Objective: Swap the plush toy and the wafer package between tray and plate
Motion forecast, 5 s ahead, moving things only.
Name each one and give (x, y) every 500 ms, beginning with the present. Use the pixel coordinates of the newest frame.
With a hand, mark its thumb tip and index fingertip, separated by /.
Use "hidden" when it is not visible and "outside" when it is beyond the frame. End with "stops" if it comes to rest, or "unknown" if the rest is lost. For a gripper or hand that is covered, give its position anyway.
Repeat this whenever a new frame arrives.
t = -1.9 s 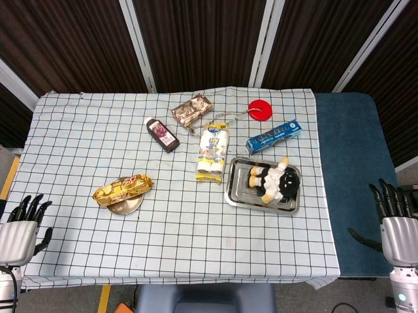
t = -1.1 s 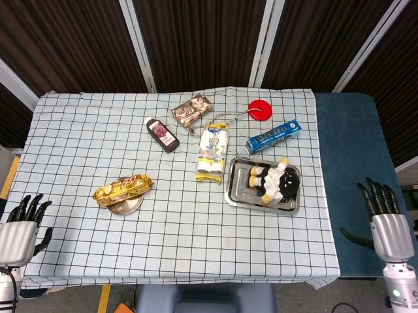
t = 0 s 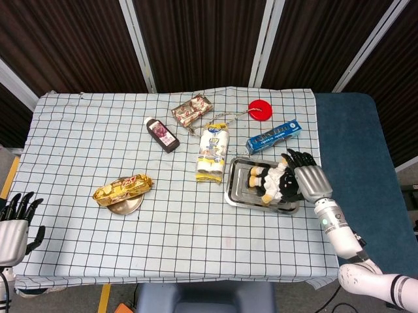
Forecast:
black and white plush toy: (274, 181) (274, 181) (274, 182) (275, 184) (266, 186) (219, 199) (201, 201) (194, 202) stops
left robot hand: (43, 226)/(43, 200) (40, 225)/(39, 198) (38, 225)/(37, 197) (37, 224)/(35, 197) (35, 224)/(34, 197) (36, 224)/(35, 197) (32, 223)/(30, 195) (33, 223)/(31, 195) (41, 225)/(41, 198) (58, 219)/(59, 190) (100, 205)/(105, 173)
right robot hand: (285, 199)/(282, 154) (275, 200)/(272, 158) (275, 198)/(274, 161) (276, 198)/(276, 166) (267, 199)/(266, 170) (225, 211)/(217, 182) (212, 215)/(198, 180) (217, 216)/(202, 175) (287, 202)/(289, 156) (351, 208)/(374, 165) (351, 217)/(379, 176)

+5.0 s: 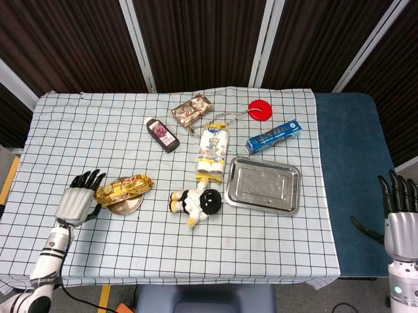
gold wafer package: (123, 190) (123, 190) (123, 190) (121, 187) (127, 205) (141, 228) (143, 236) (145, 236) (154, 238) (175, 238) (179, 242)
left robot hand: (100, 205)/(105, 173) (117, 205)/(123, 174) (125, 204)/(130, 173) (122, 200)/(128, 171) (128, 217)/(132, 189) (140, 239)/(147, 212) (142, 246)/(150, 221) (142, 247)/(153, 216) (151, 249)/(163, 218) (172, 248)/(185, 218) (175, 250)/(188, 218)
right robot hand: (351, 217)/(379, 176) (349, 220)/(376, 179) (348, 221)/(376, 180) (348, 219)/(376, 179) (351, 219)/(381, 179) (354, 218)/(387, 179) (354, 218)/(387, 179) (353, 218)/(387, 179) (355, 220)/(390, 181) (359, 226)/(400, 189) (360, 227)/(400, 189)

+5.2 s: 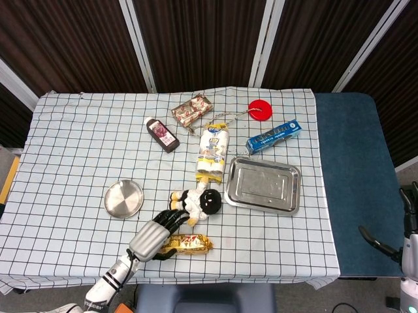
black and white plush toy: (196, 202) (196, 202) (196, 202) (196, 202) (192, 199) (173, 194) (135, 193) (123, 188) stops
left robot hand: (176, 250)/(189, 218) (168, 222)/(178, 188) (184, 215)/(194, 184) (189, 215)/(198, 186) (186, 213)/(192, 188) (167, 207)/(170, 182) (129, 208)/(133, 183) (116, 202)/(120, 178) (114, 207)/(124, 172) (108, 202)/(112, 172) (61, 228)/(65, 207)
right robot hand: (360, 227)/(400, 189) (357, 227)/(395, 189) (352, 231)/(386, 193) (350, 231)/(382, 191) (351, 230)/(383, 190) (350, 229)/(383, 189) (350, 228)/(383, 188) (351, 228)/(384, 188) (350, 227)/(383, 188) (345, 230)/(373, 189) (298, 238)/(302, 191)

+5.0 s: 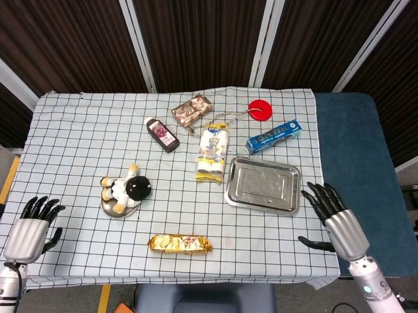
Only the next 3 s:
gold wafer package: (180, 244) (180, 244) (180, 244) (182, 247) (185, 226) (245, 178) (270, 175)
left robot hand: (61, 228)/(65, 207) (50, 228)/(53, 208) (45, 227)/(47, 207) (43, 226)/(46, 206) (44, 227)/(48, 207) (50, 228)/(53, 208) (52, 229)/(55, 209)
right robot hand: (298, 238)/(302, 191) (236, 249)/(219, 206) (200, 264)/(179, 227) (191, 260)/(179, 233) (193, 238)/(187, 213) (249, 193)/(251, 168) (273, 189)/(277, 166)

